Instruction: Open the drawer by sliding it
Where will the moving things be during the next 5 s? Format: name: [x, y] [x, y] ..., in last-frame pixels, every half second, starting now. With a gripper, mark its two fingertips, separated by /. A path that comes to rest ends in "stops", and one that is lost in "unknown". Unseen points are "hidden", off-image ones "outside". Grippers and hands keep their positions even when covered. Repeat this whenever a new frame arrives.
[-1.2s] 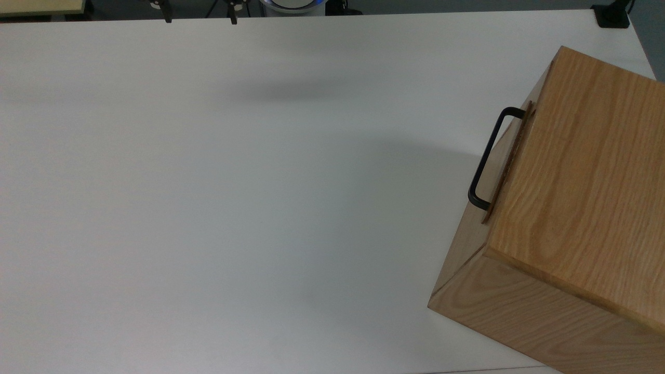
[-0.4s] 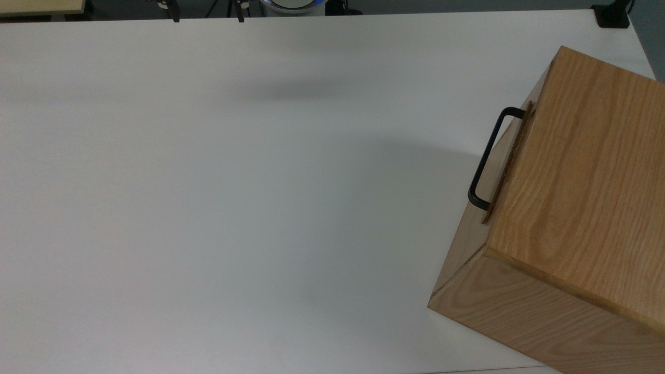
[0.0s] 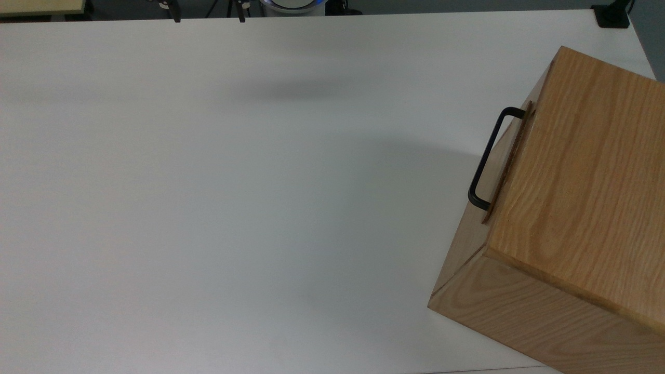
wooden drawer with black handle: [596, 206] [596, 206] [596, 206] [596, 206] [596, 206] [596, 206] [596, 206] [595, 205] [572, 196] [518, 175] [455, 151]
gripper: [184, 19]/[242, 19] [185, 20]/[244, 20] [227, 24]/[283, 15] [316, 71]/[368, 73] [406, 103]/[460, 99] [460, 136]/[506, 137] [469, 158]/[501, 160] [489, 160]/[497, 160] [474, 153]/[482, 154] [412, 130]/[419, 131] [351, 107]/[356, 107]

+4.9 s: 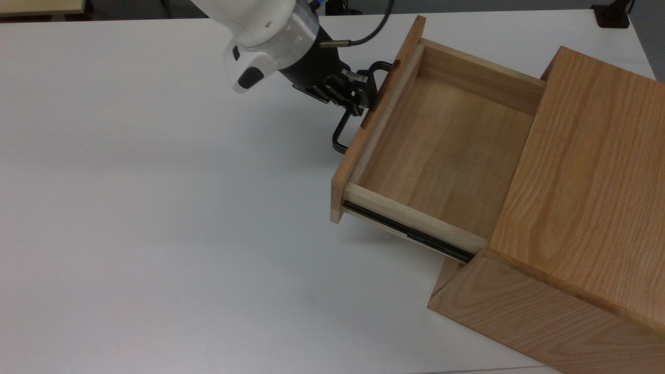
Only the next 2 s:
wooden drawer with black handle: [464, 155] [427, 139] stops
gripper: [360, 111]/[365, 111] [322, 96]/[327, 96] [295, 89]/[316, 90] [212, 51]/[265, 60] [177, 24]/[236, 34]

